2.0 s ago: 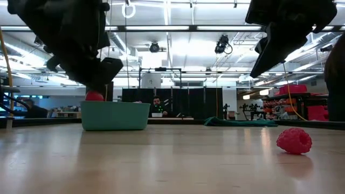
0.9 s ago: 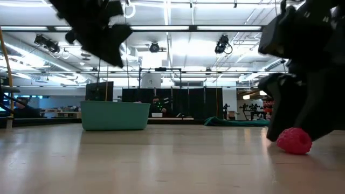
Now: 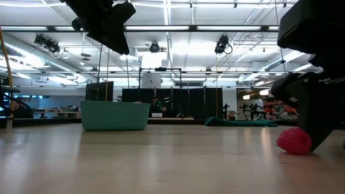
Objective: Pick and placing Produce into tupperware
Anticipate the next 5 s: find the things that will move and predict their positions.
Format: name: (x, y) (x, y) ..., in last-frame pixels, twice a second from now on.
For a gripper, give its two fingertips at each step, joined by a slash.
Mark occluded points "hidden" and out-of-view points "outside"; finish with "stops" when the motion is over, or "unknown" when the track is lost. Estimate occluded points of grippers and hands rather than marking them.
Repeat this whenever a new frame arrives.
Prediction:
red raspberry: (294, 141) (273, 138) (268, 136) (267, 137) (242, 134) (211, 132) (206, 132) (206, 132) (206, 132) (202, 131) hidden
robot's left gripper: (124, 53)/(128, 53) (124, 52)/(129, 53) (124, 52)/(129, 53) (124, 52)/(129, 53) (124, 49)/(128, 50) (121, 31)/(124, 31) stops
robot's right gripper: (333, 150)/(295, 146) (300, 138)/(273, 136) (269, 134)/(253, 133) (270, 135)/(258, 134) (248, 126)/(243, 125) (221, 124)/(220, 125) (220, 120)/(212, 121) (212, 120)/(204, 121) (209, 141)/(204, 137) (204, 138)/(203, 137) (155, 87)/(157, 88)

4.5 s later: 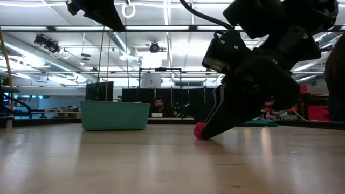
robot's left gripper: (122, 31)/(123, 30) (122, 31)/(123, 30) (118, 17)/(118, 17) (118, 18)/(118, 18) (117, 21)/(119, 21) (118, 20)/(119, 21) (106, 6)/(107, 6) (87, 8)/(87, 7) (92, 32)/(93, 31) (104, 31)/(105, 30) (111, 46)/(112, 45)
robot's right gripper: (205, 138)/(203, 137) (160, 92)/(161, 93) (132, 61)/(135, 64) (111, 98)/(115, 99) (106, 91)/(111, 94) (165, 16)/(167, 27) outside/(242, 9) outside/(267, 13) (255, 32)/(253, 39) (245, 29)/(242, 36) (244, 42)/(239, 50)

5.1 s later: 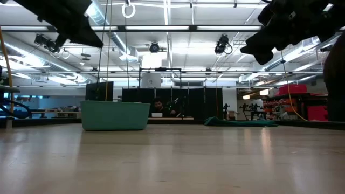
robot's left gripper: (104, 46)/(105, 45) (98, 35)/(98, 33) (95, 40)/(95, 39) (95, 43)/(95, 42) stops
robot's right gripper: (245, 42)/(240, 50) (250, 36)/(243, 46) (251, 34)/(244, 45) (259, 52)/(254, 61) (274, 20)/(266, 31) (280, 30)/(270, 42) (272, 47)/(266, 57) (273, 53)/(267, 64) stops

